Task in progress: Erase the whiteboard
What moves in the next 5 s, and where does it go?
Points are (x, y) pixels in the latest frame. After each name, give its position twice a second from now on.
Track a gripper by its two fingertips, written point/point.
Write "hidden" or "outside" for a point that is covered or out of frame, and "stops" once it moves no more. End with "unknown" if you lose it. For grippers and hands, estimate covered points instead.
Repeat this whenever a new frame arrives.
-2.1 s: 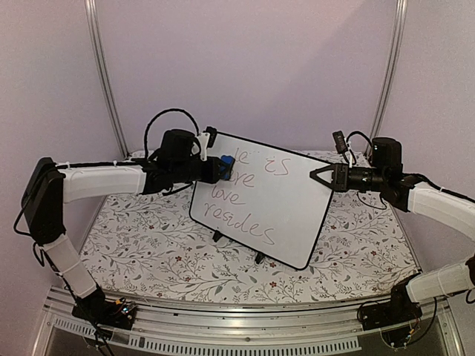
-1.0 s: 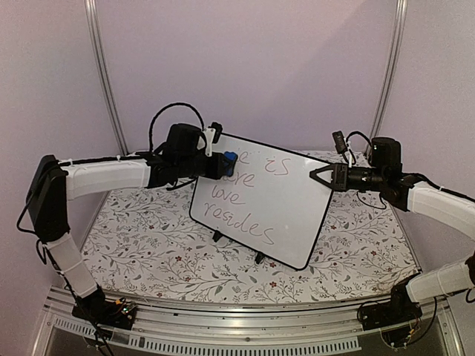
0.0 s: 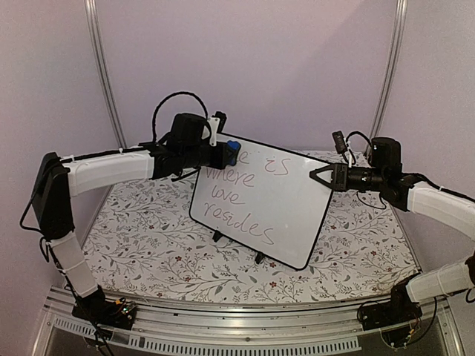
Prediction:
blue eraser: (232, 153) (228, 166) (227, 172) (234, 165) (235, 162) (236, 159) (236, 162) (233, 173) (237, 165) (238, 162) (236, 166)
robot's left gripper: (229, 153)/(233, 153) (224, 165)/(229, 166) (222, 173)/(227, 174) (231, 164)/(236, 165) (230, 171)/(234, 172) (232, 158)/(237, 159) (233, 160)/(238, 161) (228, 175)/(232, 176) (234, 159)/(239, 160) (234, 161)/(239, 162) (227, 179)/(231, 180)

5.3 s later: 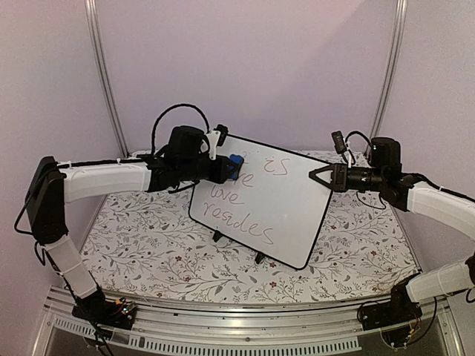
blue eraser: (235, 168) (238, 160) (234, 174) (241, 161) (242, 161) (243, 162) (243, 163) (240, 172) (241, 171) (250, 158) (258, 165)
robot's left gripper: (231, 166)/(236, 167) (235, 159)/(239, 160) (231, 175)/(235, 176) (236, 161)/(241, 162) (237, 160)/(242, 161) (233, 176)/(238, 177) (240, 163)/(244, 164) (236, 173)/(241, 174) (237, 168)/(242, 170) (245, 156)/(250, 158) (257, 163)/(261, 165)

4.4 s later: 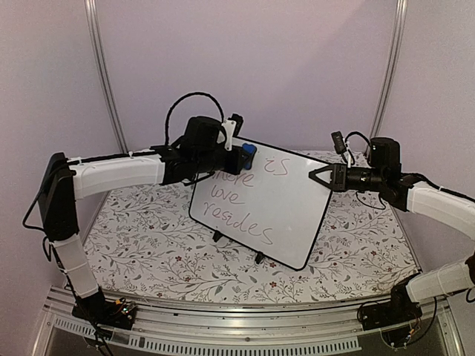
blue eraser: (248, 156) (258, 163) (259, 170) (257, 179) (259, 176) (263, 166) (261, 171) (257, 179) (264, 171) (267, 165) (261, 178)
robot's left gripper: (245, 156)/(250, 157) (255, 162)/(260, 164) (258, 168)/(263, 170) (254, 178)/(258, 179) (253, 179)/(258, 180) (260, 162)/(265, 164) (259, 166)/(264, 168) (253, 180)/(258, 181) (260, 169)/(265, 171) (262, 163)/(267, 165) (254, 180)/(259, 182)

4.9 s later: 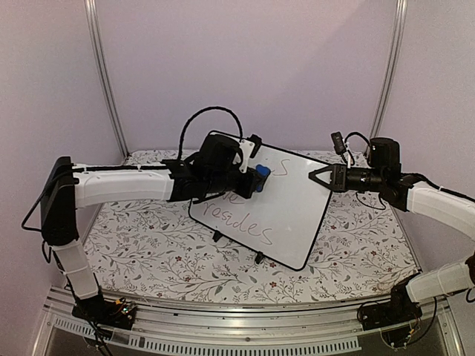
blue eraser: (260, 179) (264, 175) (265, 176) (264, 184) (266, 182) (270, 170) (265, 184) (272, 176) (272, 181) (273, 181) (276, 176)
robot's left gripper: (256, 177)/(261, 179) (255, 182)/(259, 184) (263, 169)/(268, 171) (260, 184)/(264, 186) (260, 181)/(265, 183) (266, 167)/(270, 169) (259, 187)/(264, 189) (268, 173)/(272, 174) (269, 175)/(273, 177) (265, 189)/(269, 191) (272, 173)/(276, 175)

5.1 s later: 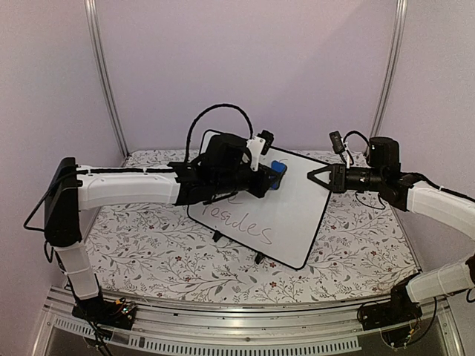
blue eraser: (276, 175) (267, 191) (272, 179) (266, 186) (269, 183) (277, 180) (275, 185) (275, 178) (277, 169) (278, 165) (278, 170)
robot's left gripper: (272, 173)/(276, 175) (261, 190)/(266, 192) (268, 176)/(273, 178) (261, 183)/(265, 185) (263, 184)/(268, 186) (274, 175)/(279, 177) (271, 185)/(275, 188) (269, 177)/(275, 179) (273, 162)/(278, 164) (275, 164)/(280, 166) (279, 168)/(284, 170)

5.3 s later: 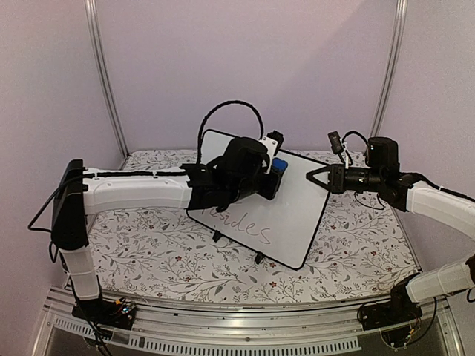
blue eraser: (278, 173) (260, 170) (238, 164) (200, 156) (190, 159) (194, 152) (196, 157) (196, 163) stops
black-framed whiteboard: (258, 197) (257, 197) (256, 197) (255, 203) (256, 206) stops
robot's left gripper: (272, 170)/(277, 172) (262, 170)/(267, 172) (235, 161)/(240, 163) (194, 154)/(199, 154) (187, 159)/(192, 159) (189, 153)/(193, 154) (196, 151)/(201, 153) (193, 162)/(198, 164) stops
robot's right gripper: (307, 177)/(308, 177) (308, 177)/(308, 177) (306, 177)/(307, 176) (304, 188)/(306, 187) (304, 186)/(310, 183) (303, 136)/(313, 135) (288, 150)/(296, 152) (281, 158)/(288, 161) (277, 166)/(281, 167) (278, 168)/(279, 168) (272, 167)/(272, 167)

